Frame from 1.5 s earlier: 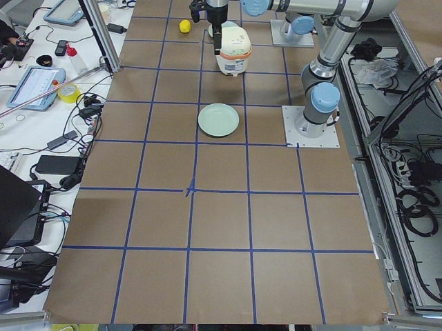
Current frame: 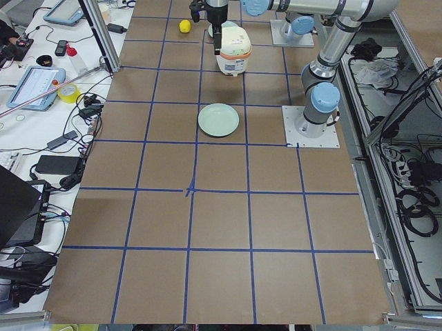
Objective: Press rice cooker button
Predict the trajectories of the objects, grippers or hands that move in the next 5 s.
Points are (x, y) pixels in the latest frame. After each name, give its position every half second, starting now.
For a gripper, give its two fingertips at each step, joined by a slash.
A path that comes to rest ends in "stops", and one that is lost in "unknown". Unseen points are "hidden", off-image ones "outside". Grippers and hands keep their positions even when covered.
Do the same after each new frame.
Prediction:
right gripper: outside outside outside outside (231, 19)/(231, 19) (231, 22)/(231, 21) (231, 26)/(231, 25) (230, 28)/(231, 27) (229, 29)/(230, 28) (229, 30)/(229, 29) outside

